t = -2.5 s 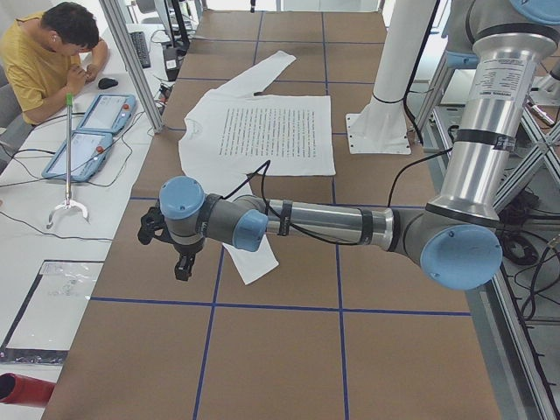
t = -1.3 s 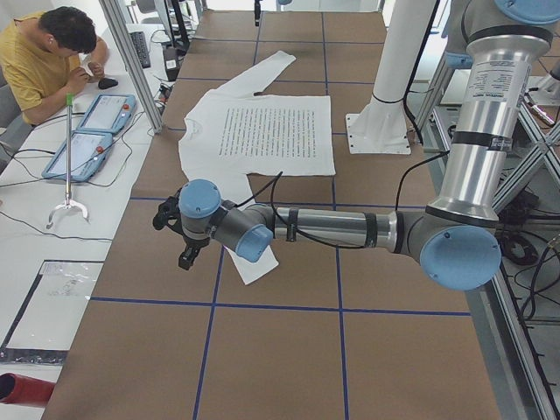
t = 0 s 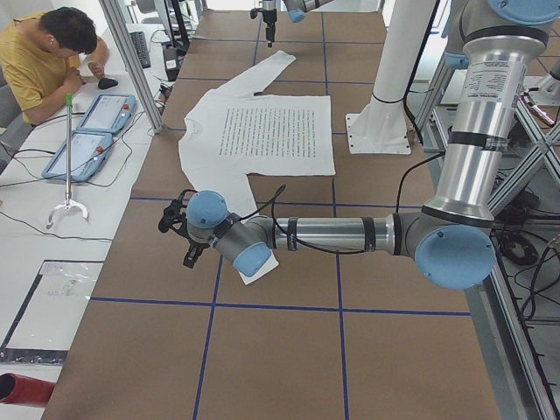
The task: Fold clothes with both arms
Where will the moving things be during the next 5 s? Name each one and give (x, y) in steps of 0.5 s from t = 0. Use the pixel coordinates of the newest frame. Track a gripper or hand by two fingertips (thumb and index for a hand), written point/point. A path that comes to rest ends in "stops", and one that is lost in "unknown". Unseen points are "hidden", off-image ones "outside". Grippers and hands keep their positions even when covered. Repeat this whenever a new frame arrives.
hand on the right: (91, 66)/(95, 76) (91, 66)/(96, 76) (92, 66)/(97, 77) (92, 66)/(97, 77) (92, 67)/(97, 77) (92, 67)/(97, 77) (92, 67)/(97, 77) (92, 67)/(97, 77) (87, 66)/(89, 76) (82, 65)/(81, 76) (76, 60)/(75, 71)
robot's right gripper: (274, 53)/(277, 48) (279, 53)/(282, 49) (281, 53)/(284, 50) (281, 54)/(283, 51) (281, 54)/(282, 52) (280, 52)/(280, 52) (256, 59)/(256, 59) (217, 76)/(217, 76) (210, 113)/(211, 113) (215, 130)/(216, 130) (218, 135)/(219, 135)

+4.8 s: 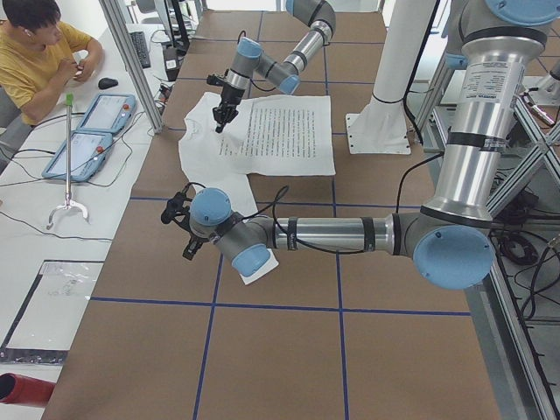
white long-sleeved shirt: (251, 150) (251, 150) (251, 150) (251, 150) (251, 150) (251, 150) (251, 150) (251, 149) (250, 148) (251, 144) (253, 139)
hand on the left: (74, 62)/(80, 68) (77, 64)/(82, 71) (68, 71)/(74, 76) (60, 75)/(66, 80) (64, 69)/(69, 75) (86, 75)/(94, 78) (109, 83)/(119, 81) stops
hand on the right: (80, 64)/(77, 75) (72, 57)/(73, 66) (64, 63)/(68, 72) (57, 68)/(64, 78) (58, 65)/(66, 73) outside outside outside (109, 36)/(118, 33) (116, 37)/(125, 34) (128, 38)/(138, 36)
robot's left gripper: (192, 251)/(208, 226) (196, 251)/(211, 226) (209, 262)/(218, 237) (233, 274)/(237, 252) (236, 283)/(239, 262) (241, 283)/(244, 264) (244, 286)/(247, 268) (247, 280)/(248, 277) (245, 238)/(245, 237) (227, 163)/(227, 163) (235, 115)/(235, 114)
robot's right gripper: (218, 133)/(218, 133) (215, 135)/(221, 135) (209, 125)/(224, 125) (207, 104)/(222, 106) (212, 100)/(225, 102) (212, 100)/(226, 102) (213, 100)/(226, 102) (213, 100)/(226, 103) (216, 93)/(229, 95) (224, 67)/(235, 69) (229, 59)/(238, 61)

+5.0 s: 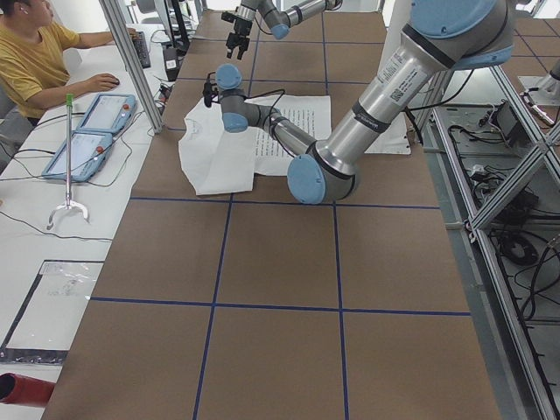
hand on the left: (109, 84)/(119, 82) (109, 84)/(119, 82) (109, 84)/(119, 82) (109, 82)/(118, 81) (105, 75)/(113, 73) (100, 66)/(107, 66) (98, 61)/(105, 63) (99, 60)/(106, 63) (100, 61)/(107, 64) stops
hand on the right: (129, 38)/(138, 36) (128, 38)/(138, 36) (128, 38)/(137, 36) (126, 38)/(135, 37) (119, 41)/(128, 40) (106, 48)/(114, 51) (99, 56)/(103, 63) (99, 57)/(104, 64) stops
robot's left gripper: (236, 112)/(236, 111) (246, 89)/(246, 89) (257, 84)/(257, 84) (258, 86)/(258, 82) (264, 105)/(264, 90) (264, 122)/(266, 107) (253, 128)/(255, 113) stops
robot's right gripper: (229, 59)/(238, 61) (233, 59)/(241, 59) (233, 57)/(242, 58) (236, 57)/(244, 57) (250, 66)/(258, 66) (286, 87)/(295, 82) (316, 99)/(325, 92) (323, 101)/(331, 93) (323, 101)/(331, 94) (323, 102)/(331, 95) (325, 101)/(328, 98)

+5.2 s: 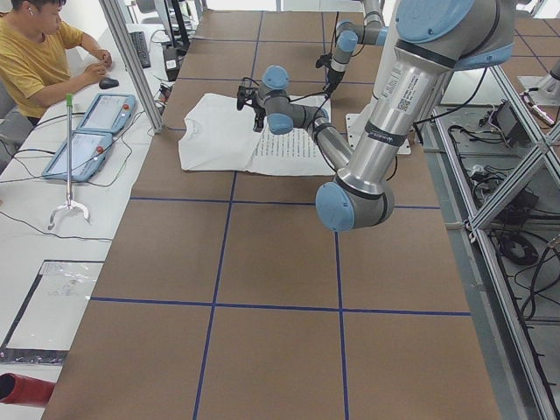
white long-sleeved shirt: (256, 134) (256, 134) (256, 134) (256, 134) (256, 134) (259, 133) (264, 130) (261, 130) (253, 131) (244, 132) (239, 132)
robot's left gripper: (255, 130)/(256, 114) (263, 139)/(262, 123) (309, 162)/(304, 147) (331, 175)/(325, 161) (334, 177)/(330, 167) (333, 171)/(333, 171) (344, 146)/(344, 146) (343, 127)/(343, 127) (291, 128)/(291, 128) (242, 141)/(242, 141) (216, 153)/(216, 153)
robot's right gripper: (327, 99)/(327, 98) (329, 97)/(329, 96) (329, 96)/(329, 96) (329, 96)/(329, 96) (329, 96)/(329, 96) (328, 95)/(329, 95) (332, 85)/(332, 84) (326, 76)/(327, 76) (285, 74)/(285, 74) (249, 73)/(249, 73) (227, 83)/(227, 83)

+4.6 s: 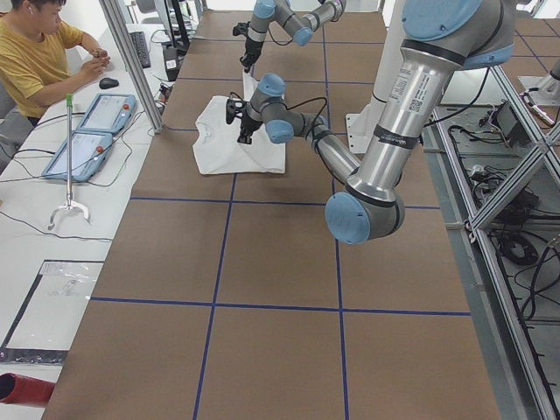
white long-sleeved shirt: (242, 132) (238, 132) (234, 134) (231, 135) (231, 135) (231, 135) (231, 135) (231, 135) (232, 134) (236, 132) (251, 127)
hand on the left: (101, 60)/(109, 59) (97, 61)/(104, 63) (96, 59)/(102, 61) (95, 57)/(102, 59) (95, 57)/(102, 58) (95, 56)/(103, 58) (95, 58)/(102, 61) (88, 56)/(94, 58) (63, 43)/(68, 43) (45, 33)/(44, 31) (37, 27)/(33, 24)
hand on the right: (98, 55)/(105, 60) (98, 56)/(103, 62) (100, 56)/(105, 63) (101, 57)/(107, 63) (101, 58)/(107, 65) (102, 57)/(108, 63) (102, 58)/(107, 65) (100, 59)/(105, 67) (96, 61)/(99, 69) stops
robot's left gripper: (235, 143)/(235, 143) (213, 155)/(213, 155) (207, 162)/(207, 162) (204, 169)/(204, 165) (200, 173)/(200, 164) (199, 172)/(199, 163) (199, 172)/(199, 161) (199, 171)/(199, 161) (199, 172)/(199, 161) (199, 171)/(199, 161) (204, 155)/(205, 144)
robot's right gripper: (243, 74)/(243, 73) (224, 86)/(224, 86) (219, 91)/(219, 91) (218, 93)/(219, 92) (211, 90)/(221, 85) (231, 92)/(244, 88) (252, 95)/(265, 92) (261, 100)/(273, 97) (264, 101)/(270, 99) (268, 98)/(269, 98) (295, 92)/(295, 92)

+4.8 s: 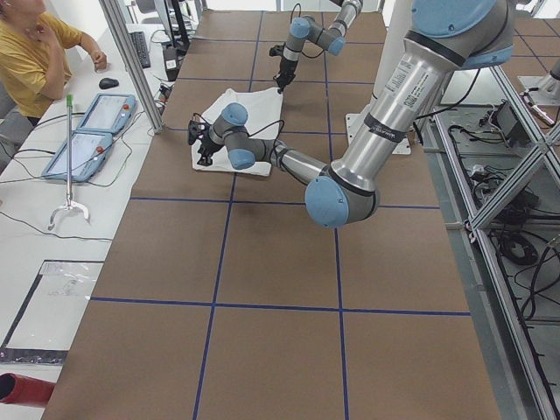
white long-sleeved shirt: (238, 131) (264, 124) (289, 116) (302, 115) (303, 115) (303, 115) (299, 117) (291, 120) (276, 126) (261, 132) (258, 133)
robot's left gripper: (199, 166)/(200, 156) (218, 144)/(218, 133) (268, 150)/(265, 138) (304, 157)/(298, 143) (305, 156)/(300, 144) (304, 157)/(299, 148) (291, 154)/(290, 153) (263, 150)/(263, 149) (216, 142)/(216, 141) (200, 137)/(199, 136) (208, 136)/(207, 124)
robot's right gripper: (276, 94)/(277, 94) (318, 90)/(318, 89) (348, 90)/(349, 89) (356, 90)/(356, 89) (349, 90)/(354, 83) (342, 88)/(351, 79) (340, 87)/(350, 78) (338, 86)/(348, 77) (320, 87)/(331, 79) (298, 91)/(309, 85) (294, 104)/(300, 95)

